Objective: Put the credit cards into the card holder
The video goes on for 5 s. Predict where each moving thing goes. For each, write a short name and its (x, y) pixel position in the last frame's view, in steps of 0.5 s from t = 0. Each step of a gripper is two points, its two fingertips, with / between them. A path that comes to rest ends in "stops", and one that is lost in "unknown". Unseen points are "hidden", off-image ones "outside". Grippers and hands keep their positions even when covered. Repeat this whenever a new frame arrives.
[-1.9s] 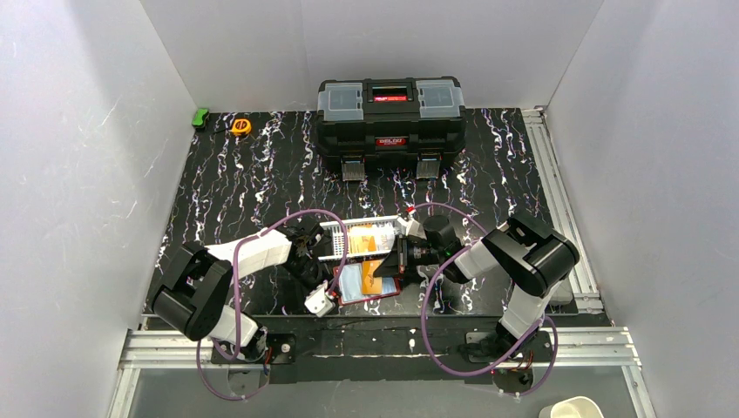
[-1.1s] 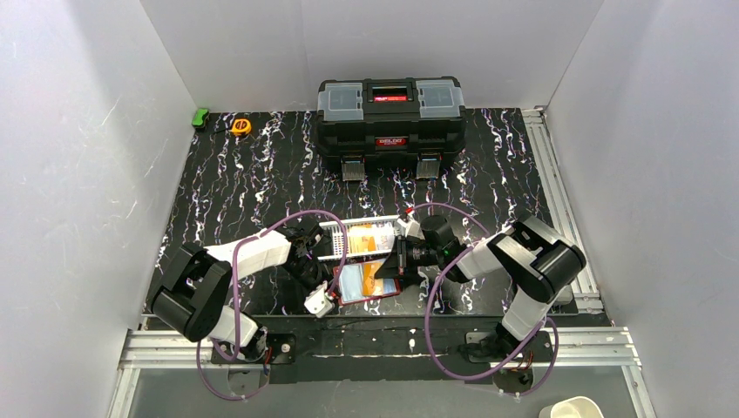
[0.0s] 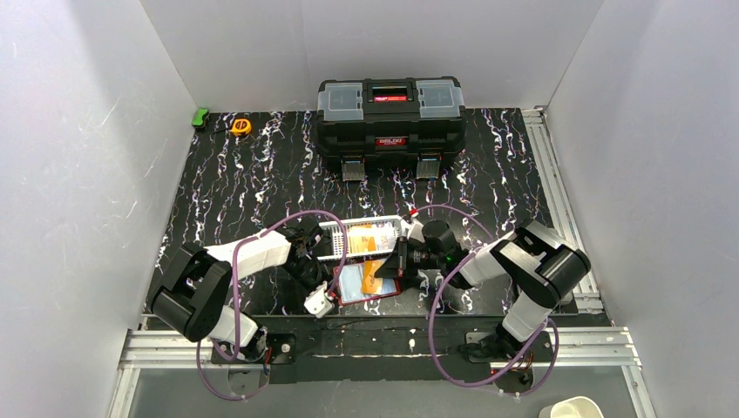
orange credit card: (373, 277) (368, 279) (368, 282) (369, 283) (367, 284) (365, 283) (365, 283) (364, 283) (363, 284) (359, 285) (354, 286)
right gripper: (374, 274)/(380, 276) (369, 276)/(375, 278) (369, 278)/(375, 279) (369, 278)/(375, 279) (366, 279)/(372, 280) (362, 280)/(371, 280) (362, 281)/(371, 280) (365, 280)/(374, 279) (370, 277)/(378, 277) (366, 282)/(374, 281) (362, 286)/(370, 284)

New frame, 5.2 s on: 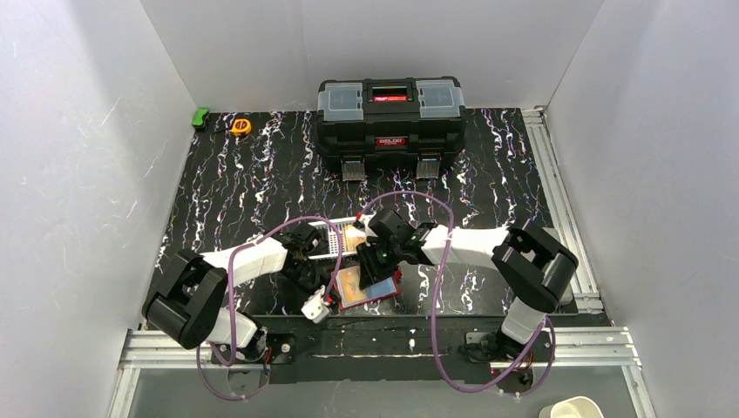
left gripper: (337, 292)/(333, 297) (337, 292)/(333, 297) (338, 291)/(333, 296) (340, 283)/(335, 289) (348, 257)/(343, 265) (357, 230)/(350, 240) (360, 229)/(352, 239) (364, 229)/(354, 238) (357, 225)/(348, 236) (340, 220)/(333, 233) (331, 218)/(325, 234)
right gripper: (360, 288)/(368, 285) (362, 291)/(370, 288) (363, 287)/(372, 284) (367, 275)/(377, 272) (374, 252)/(383, 249) (380, 229)/(390, 227) (378, 230)/(388, 229) (378, 232)/(389, 230) (373, 233)/(384, 232) (364, 235)/(374, 234) (358, 239)/(368, 236)

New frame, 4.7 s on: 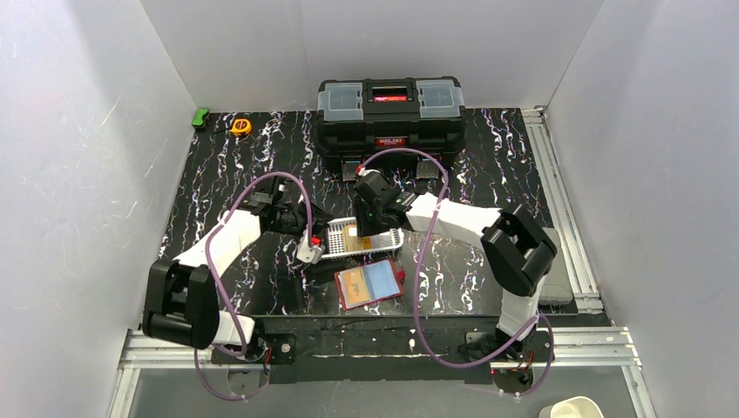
left gripper: (333, 217)/(327, 232) (330, 219)/(325, 236) (328, 221)/(324, 238) (328, 221)/(323, 239) (328, 221)/(323, 239) (328, 221)/(323, 239) (328, 221)/(323, 239) (328, 221)/(323, 239) (331, 221)/(325, 237) (336, 220)/(329, 235) (360, 216)/(353, 229)
right gripper: (359, 236)/(369, 234) (356, 239)/(367, 237) (352, 241)/(363, 239) (353, 239)/(364, 237) (356, 235)/(366, 234) (357, 235)/(367, 234) (357, 237)/(367, 236) (354, 242)/(365, 240) (361, 231)/(372, 229) (368, 221)/(379, 220) (375, 228)/(386, 228)

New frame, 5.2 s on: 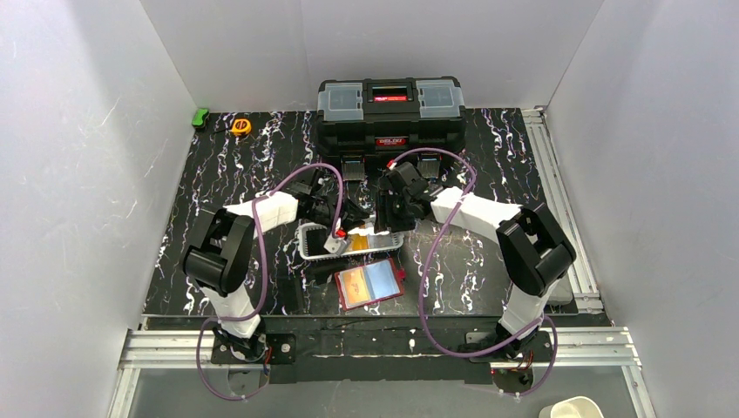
left gripper: (369, 215)/(361, 226) (364, 220)/(354, 232) (361, 222)/(352, 234) (359, 225)/(351, 235) (361, 229)/(353, 238) (363, 231)/(354, 240) (368, 230)/(354, 241) stops

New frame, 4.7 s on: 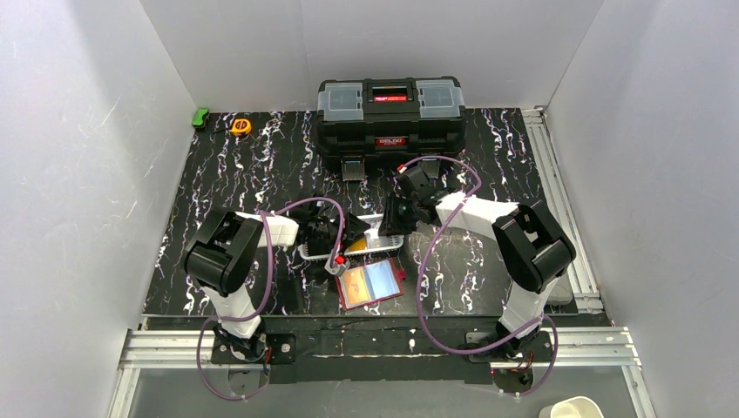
left gripper: (371, 225)/(352, 241) (371, 225)/(352, 241) (369, 225)/(350, 242) (368, 224)/(349, 242) (367, 224)/(347, 242) (364, 221)/(344, 242) (361, 218)/(341, 240) stops
right gripper: (380, 234)/(388, 233) (380, 234)/(388, 233) (378, 235)/(387, 234) (376, 235)/(385, 234) (375, 236)/(384, 234) (372, 234)/(381, 234) (369, 232)/(378, 232) stops

